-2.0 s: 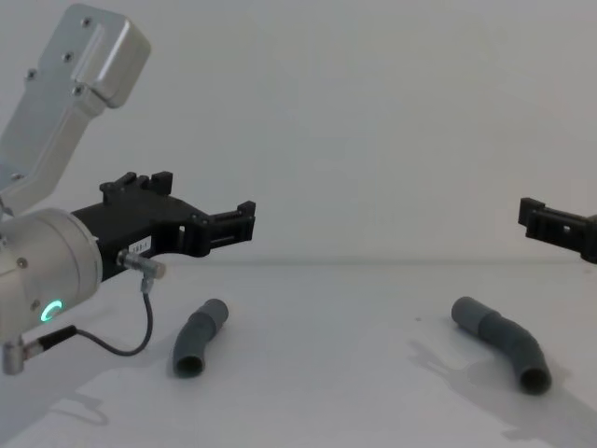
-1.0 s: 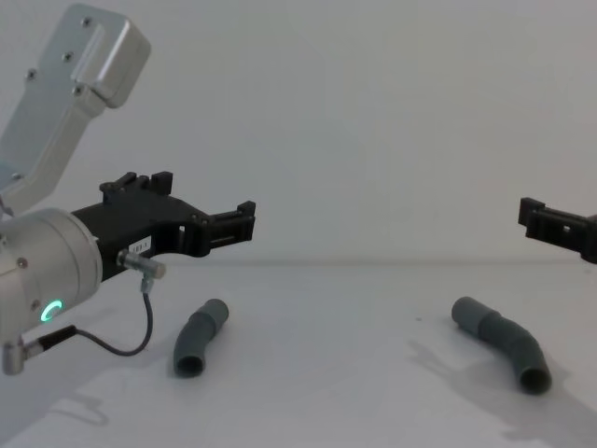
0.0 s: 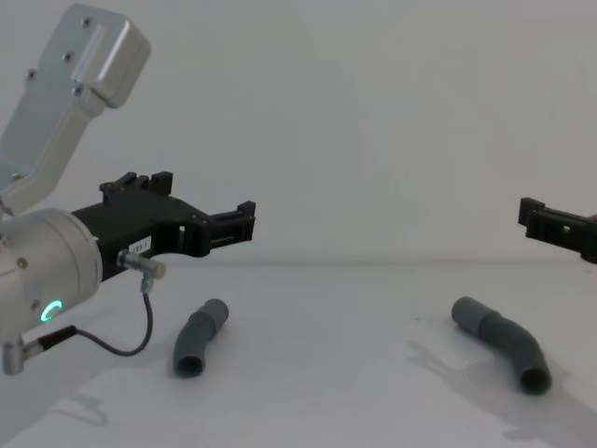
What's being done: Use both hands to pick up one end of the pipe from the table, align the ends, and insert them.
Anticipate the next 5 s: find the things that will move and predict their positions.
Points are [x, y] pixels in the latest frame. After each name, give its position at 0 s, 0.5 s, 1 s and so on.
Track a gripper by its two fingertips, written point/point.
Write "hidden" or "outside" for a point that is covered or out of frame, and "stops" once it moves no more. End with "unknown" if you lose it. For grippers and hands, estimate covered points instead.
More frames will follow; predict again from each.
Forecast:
left gripper: [165, 184]/[249, 218] [165, 184]/[249, 218] [165, 184]/[249, 219] [163, 197]/[247, 230] [150, 223]/[237, 249] [128, 242]/[219, 262] [118, 251]/[210, 266] [125, 266]/[213, 273] [136, 272]/[220, 280] [149, 280]/[230, 288] [160, 285]/[240, 294]

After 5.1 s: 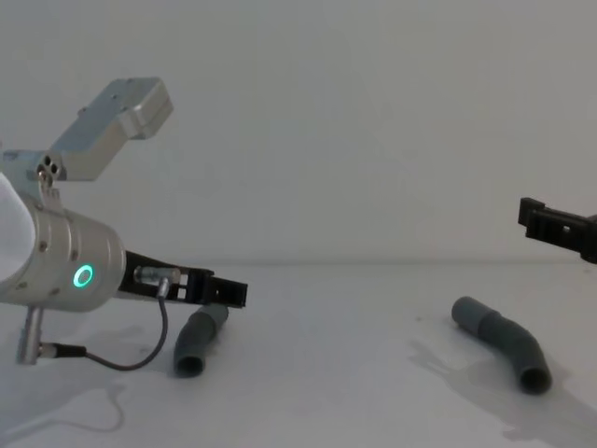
left gripper: [162, 286]/[242, 295] [170, 293]/[247, 302] [175, 297]/[251, 308] [176, 300]/[251, 311] [174, 301]/[250, 311] [172, 300]/[247, 311] [170, 300]/[243, 312] [169, 305]/[243, 315] [168, 311]/[243, 321] [169, 315]/[243, 325] [171, 317]/[245, 326]

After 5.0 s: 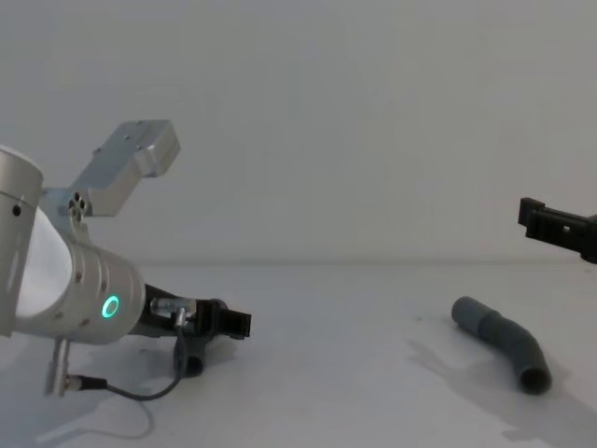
left gripper: [171, 317]/[245, 326] [171, 319]/[245, 327] [171, 319]/[245, 328] [180, 322]/[235, 329] [189, 325]/[226, 329] [198, 325]/[221, 329] stops
right gripper: [525, 214]/[595, 188] [525, 214]/[595, 188] [525, 214]/[595, 188] [525, 214]/[595, 188] [525, 214]/[595, 188] [524, 213]/[595, 188] [517, 222]/[595, 205] [513, 239]/[589, 221] [509, 268]/[586, 249] [502, 292]/[579, 271] [490, 310]/[569, 287]

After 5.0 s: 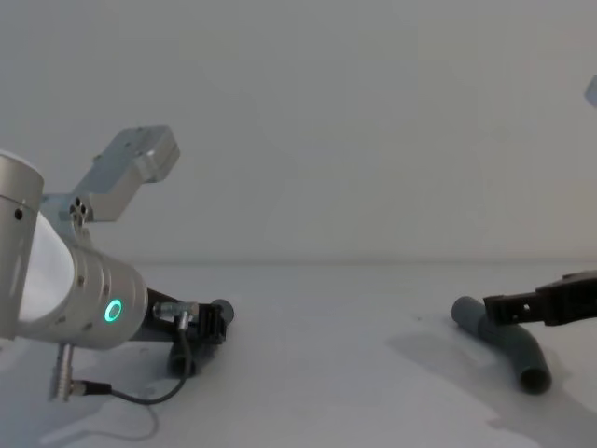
gray hose with white connector: [201, 334] [201, 334] [201, 334] [201, 334] [201, 334] [201, 334] [201, 334] [201, 334] [201, 334] [204, 325] [215, 270]
left gripper: [198, 325]/[221, 329] [198, 325]/[221, 329] [198, 325]/[221, 329] [198, 325]/[221, 329] [198, 325]/[221, 329] [198, 325]/[221, 329] [198, 325]/[221, 329] [198, 325]/[221, 329] [198, 325]/[221, 329] [201, 316]/[224, 320] [211, 263]/[233, 269]
right gripper: [490, 310]/[569, 287] [475, 318]/[554, 297] [467, 327]/[546, 305] [470, 335]/[545, 315] [469, 341]/[544, 320] [467, 346]/[541, 325] [473, 346]/[531, 328] [486, 342]/[517, 330] [494, 338]/[512, 330] [496, 337]/[512, 329] [492, 329]/[508, 322]

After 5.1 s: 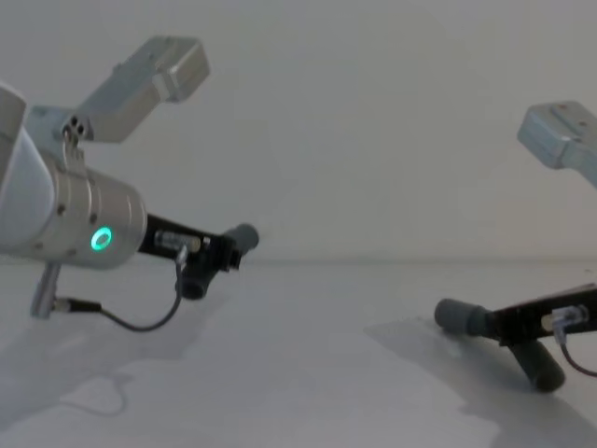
gray hose with white connector: [217, 257] [234, 192] [242, 162] [249, 147] [246, 148] [248, 149] [277, 163] [294, 172] [305, 174] [318, 175] [313, 187]
gray hose with open socket: [504, 337] [478, 299] [454, 266] [443, 252] [450, 262] [461, 270] [491, 251] [521, 242] [541, 247] [558, 254] [560, 257]
left gripper: [214, 250]/[235, 257] [231, 187]/[249, 196] [240, 158]/[257, 167] [245, 143]/[263, 153] [242, 143]/[259, 154] [243, 143]/[260, 156] [270, 154]/[286, 170] [287, 161]/[302, 180] [296, 163]/[311, 182] [308, 164]/[324, 185] [301, 174]/[316, 197]
right gripper: [491, 327]/[506, 320] [469, 289]/[485, 282] [450, 256]/[465, 249] [442, 243]/[458, 235] [453, 255]/[465, 246] [466, 264]/[476, 254] [498, 247]/[508, 235] [530, 240]/[540, 228] [553, 247]/[563, 233] [573, 254]/[583, 239] [575, 257]/[585, 242]

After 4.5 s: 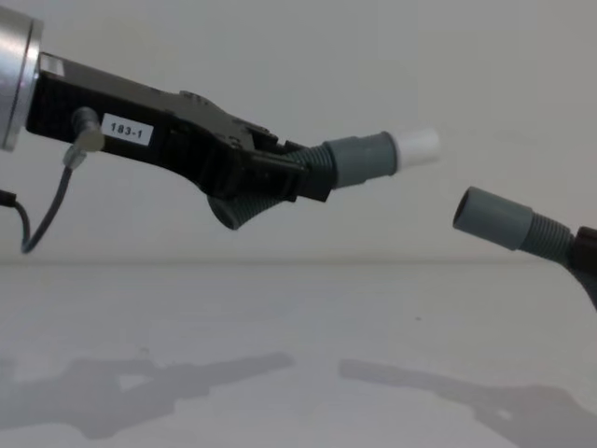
gray hose with white connector: [318, 175] [313, 187] [312, 196] [313, 204] [309, 212] [298, 218] [303, 222] [307, 225] [310, 227] [313, 225] [317, 226]
gray hose with open socket: [558, 254] [560, 257] [560, 261] [558, 266] stops
left gripper: [308, 164]/[324, 185] [301, 174]/[316, 197] [299, 182]/[314, 206] [300, 189]/[315, 214] [296, 197]/[311, 221] [286, 203]/[301, 227] [290, 207]/[304, 230] [294, 211]/[307, 233] [298, 214]/[310, 236] [301, 212]/[313, 234] [305, 214]/[317, 236]
right gripper: [573, 254]/[583, 239] [575, 257]/[585, 242] [575, 262]/[585, 246] [575, 267]/[585, 250] stops

